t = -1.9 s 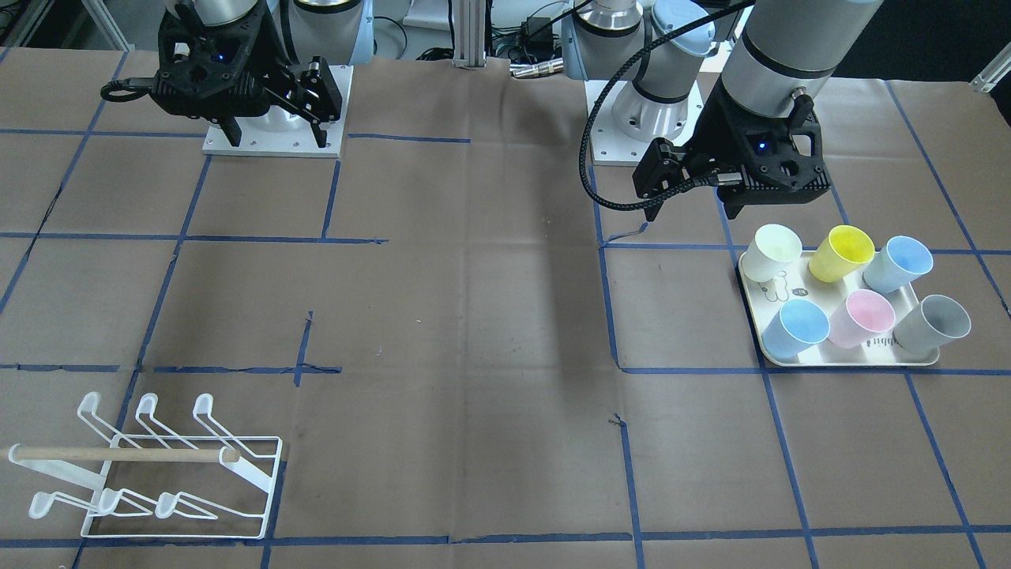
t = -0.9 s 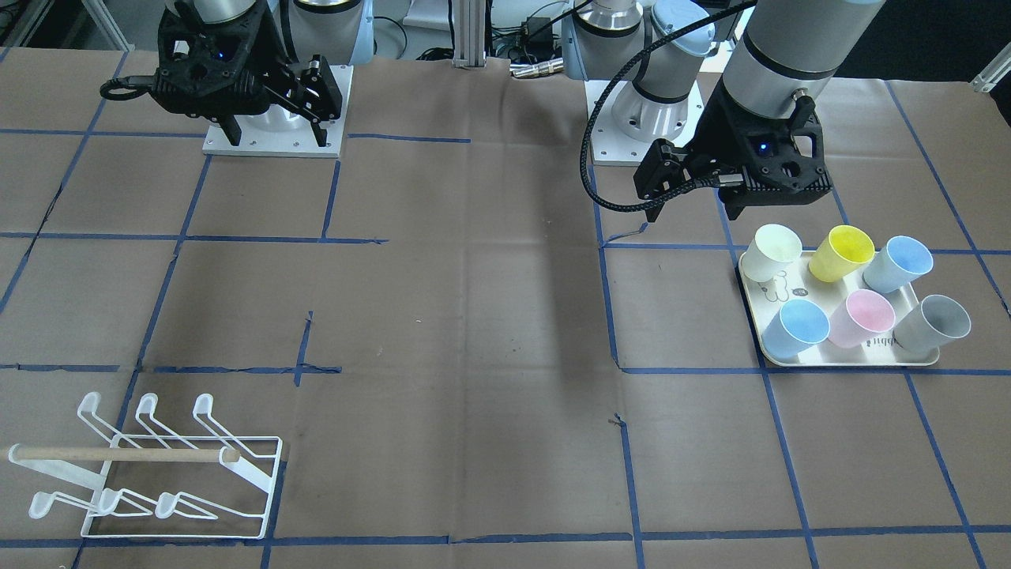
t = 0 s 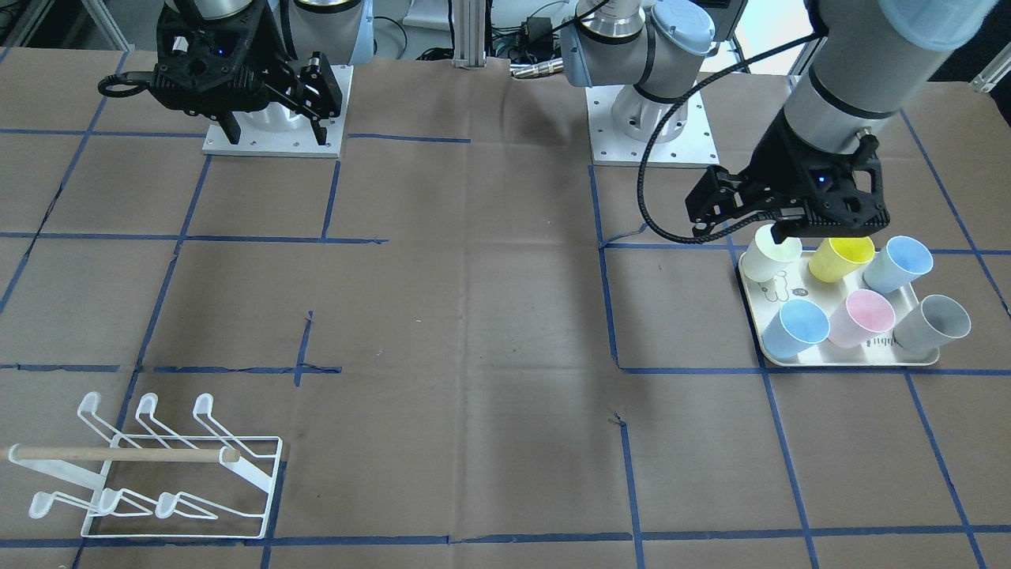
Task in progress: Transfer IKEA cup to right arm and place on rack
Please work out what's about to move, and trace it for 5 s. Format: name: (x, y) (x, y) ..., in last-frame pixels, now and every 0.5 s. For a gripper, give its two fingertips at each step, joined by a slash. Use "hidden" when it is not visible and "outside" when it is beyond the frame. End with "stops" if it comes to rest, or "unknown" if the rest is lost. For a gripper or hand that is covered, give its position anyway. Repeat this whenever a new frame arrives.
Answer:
light blue cup: (795, 329) (795, 329) (795, 329) (795, 329) (795, 329) (795, 329) (795, 329) (803, 329) (826, 330) (860, 338) (844, 360)
robot's left gripper: (772, 239)/(701, 239) (849, 271)/(783, 266) (835, 299)/(775, 296) (801, 322)/(747, 321) (793, 317)/(742, 316) (791, 309)/(741, 310) (796, 313)/(750, 314) (785, 325)/(771, 326) (796, 327)/(794, 327) (840, 322)/(838, 322) (845, 357)/(843, 356)
robot's right gripper: (319, 140)/(240, 139) (319, 140)/(240, 139) (320, 141)/(241, 139) (320, 141)/(241, 139) (320, 141)/(242, 140) (320, 142)/(242, 140) (321, 142)/(242, 140) (321, 141)/(242, 140) (321, 142)/(242, 140) (321, 141)/(243, 140) (350, 154)/(273, 160)

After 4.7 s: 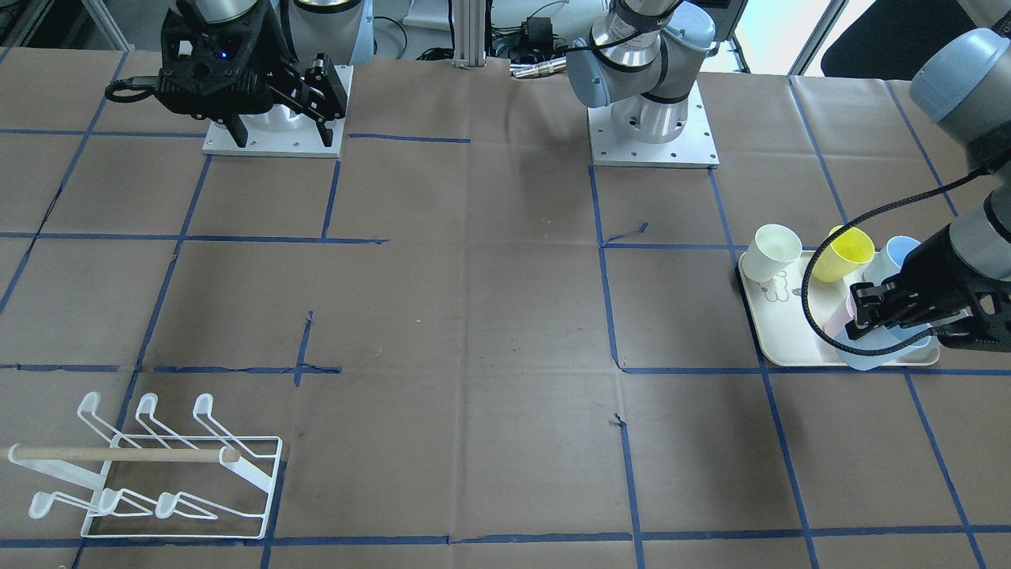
light blue cup: (880, 343) (809, 375) (738, 408) (669, 429) (613, 372) (561, 320) (538, 313) (514, 305) (503, 301) stops
robot's left gripper: (851, 334)/(849, 334) (828, 384)/(826, 383) (765, 446)/(763, 444) (640, 408)/(638, 405) (575, 343)/(574, 341) (542, 299)/(540, 297) (505, 288)/(504, 286) (484, 283)/(483, 281) stops
robot's right gripper: (327, 143)/(249, 143) (378, 174)/(305, 187) (413, 205)/(355, 229) (422, 233)/(380, 254) (423, 254)/(399, 263) (418, 247)/(402, 259) (388, 270)/(379, 272) (411, 246)/(404, 257) (425, 262)/(416, 270) (432, 276)/(424, 280) (445, 283)/(437, 286)

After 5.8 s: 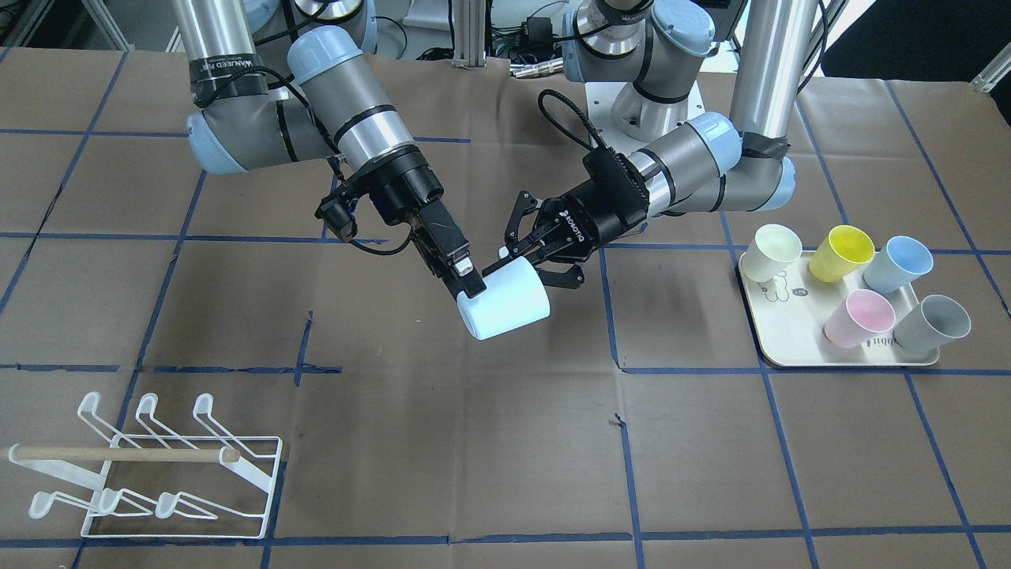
light blue cup: (504, 300) (504, 300) (504, 300) (503, 300) (503, 299) (497, 302) (490, 307) (475, 314) (384, 340) (294, 366) (223, 399)
robot's left gripper: (485, 279)/(483, 277) (485, 279)/(483, 277) (485, 279)/(483, 277) (484, 279)/(483, 277) (493, 289)/(478, 265) (537, 306)/(504, 257) (613, 320)/(567, 265) (660, 337)/(612, 286) (699, 378)/(647, 340) (708, 381)/(649, 372) (710, 297)/(642, 304)
robot's right gripper: (476, 294)/(464, 297) (500, 299)/(483, 302) (504, 307)/(487, 309) (505, 316)/(491, 316) (505, 317)/(492, 317) (505, 316)/(492, 317) (499, 319)/(487, 319) (480, 329)/(470, 328) (395, 351)/(381, 356) (322, 370)/(282, 384) (224, 393)/(168, 405)

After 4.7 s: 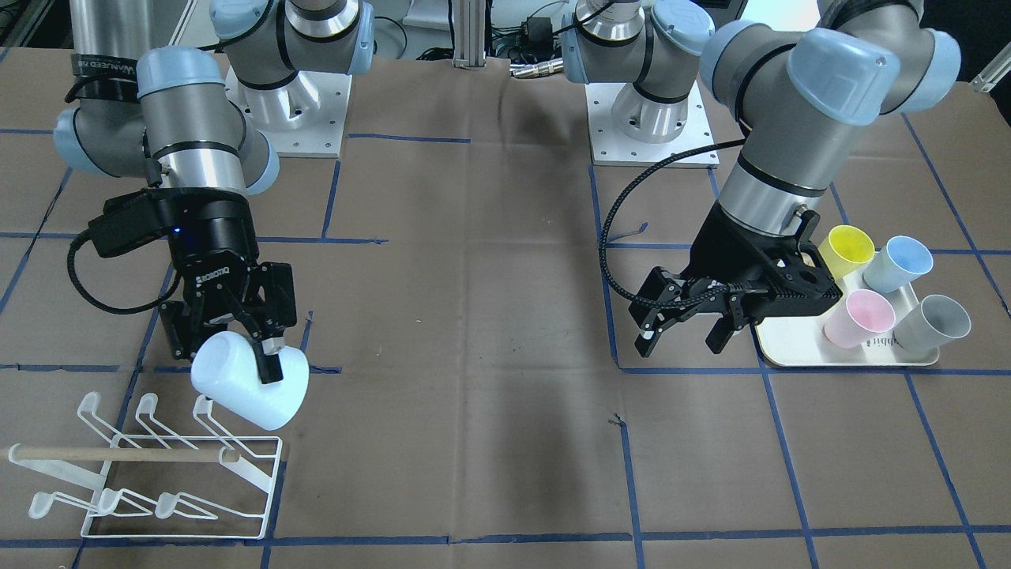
light blue cup: (250, 379) (197, 418) (145, 456) (135, 481) (142, 499) (149, 515) (158, 511) (169, 512) (181, 514) stops
robot's left gripper: (708, 351)/(644, 353) (717, 248)/(646, 255) (724, 207)/(652, 211) (723, 204)/(651, 206) (722, 203)/(651, 205) (721, 203)/(650, 205) (729, 204)/(660, 204) (757, 193)/(695, 192) (794, 186)/(736, 188) (818, 197)/(763, 196) (787, 218)/(735, 217)
robot's right gripper: (275, 382)/(227, 396) (192, 404)/(132, 414) (165, 455)/(98, 464) (158, 507)/(87, 517) (173, 522)/(107, 532) (181, 520)/(118, 529) (187, 516)/(126, 525) (203, 506)/(123, 521) (201, 499)/(113, 516) (186, 470)/(85, 491) (285, 416)/(195, 447)

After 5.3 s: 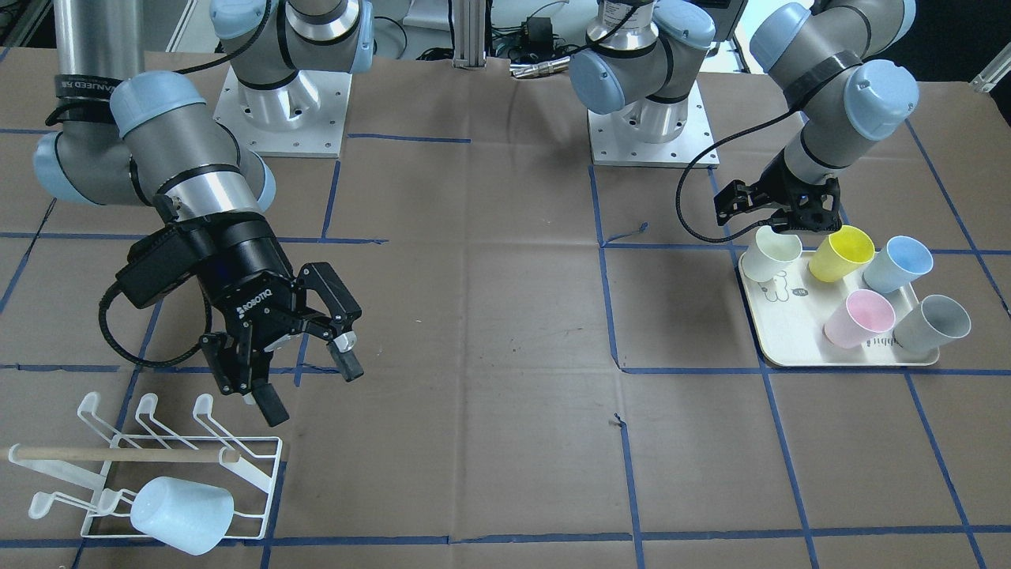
white cup: (771, 253) (770, 254) (768, 255) (776, 256) (796, 254) (816, 253) (822, 313) (825, 387) (828, 461) (724, 406) (614, 343)
robot's left gripper: (770, 223)/(721, 221) (775, 235)/(726, 234) (777, 248)/(728, 248) (774, 250)/(730, 250) (764, 249)/(751, 249) (791, 243)/(790, 243) (859, 246)/(857, 246) (867, 360)/(865, 359) (812, 433)/(810, 431) (720, 418)/(718, 417) (602, 328)/(601, 326)
robot's right gripper: (354, 382)/(284, 421) (406, 347)/(361, 382) (414, 343)/(375, 373) (414, 344)/(379, 370) (413, 346)/(380, 370) (413, 346)/(380, 370) (413, 345)/(380, 370) (414, 344)/(380, 369) (427, 336)/(399, 357) (437, 319)/(419, 340) (427, 313)/(425, 333)

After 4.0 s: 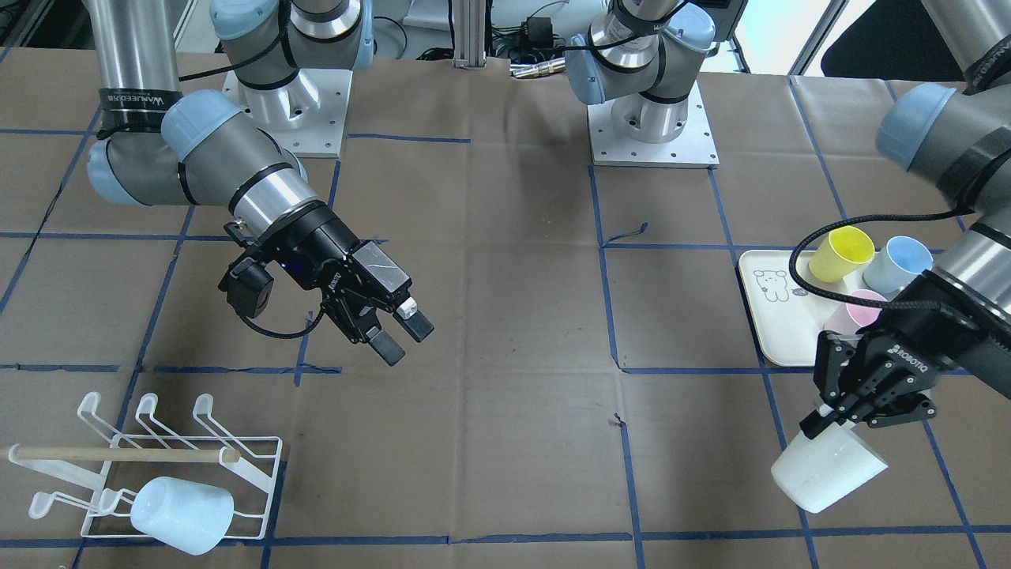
white cup: (828, 465) (718, 402) (608, 340) (570, 316) (563, 309) (559, 308) (557, 313) (553, 311) stops
robot's left gripper: (808, 434)/(806, 432) (714, 415)/(712, 413) (597, 322)/(596, 320) (541, 250)/(540, 248) (546, 262)/(545, 260) (553, 281)/(552, 279) (547, 284)/(546, 282) (539, 282)/(538, 280) stops
robot's right gripper: (427, 335)/(400, 356) (438, 318)/(421, 339) (427, 313)/(426, 333) (436, 328)/(445, 342) (442, 324)/(450, 337) (461, 311)/(466, 328) (478, 313)/(481, 330) (504, 325)/(503, 340) (511, 327)/(509, 342) (526, 324)/(522, 340) (534, 326)/(529, 340)

